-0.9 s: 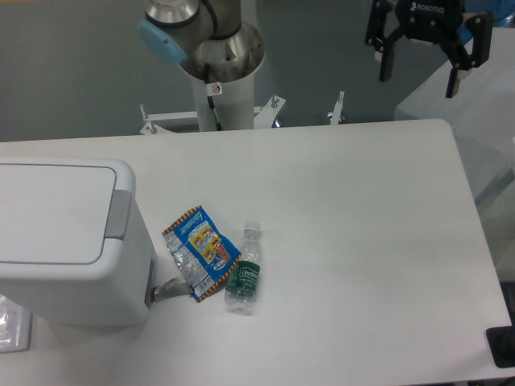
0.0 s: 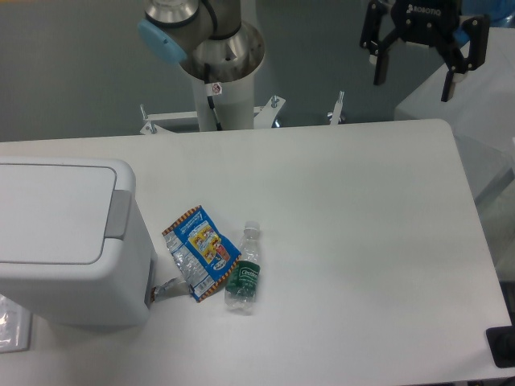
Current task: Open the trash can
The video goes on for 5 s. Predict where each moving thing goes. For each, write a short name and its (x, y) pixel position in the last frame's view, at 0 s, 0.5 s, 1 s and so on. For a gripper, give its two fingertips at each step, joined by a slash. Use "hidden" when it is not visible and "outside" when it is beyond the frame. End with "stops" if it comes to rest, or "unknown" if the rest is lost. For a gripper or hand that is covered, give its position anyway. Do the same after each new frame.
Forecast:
gripper: (435, 122)/(373, 106) (398, 134)/(334, 118) (351, 166)/(282, 155) (307, 180)/(239, 168) (246, 203)/(180, 193) (212, 213)/(149, 206) (186, 233)/(123, 224) (180, 244)/(118, 235) (180, 247)/(118, 240) stops

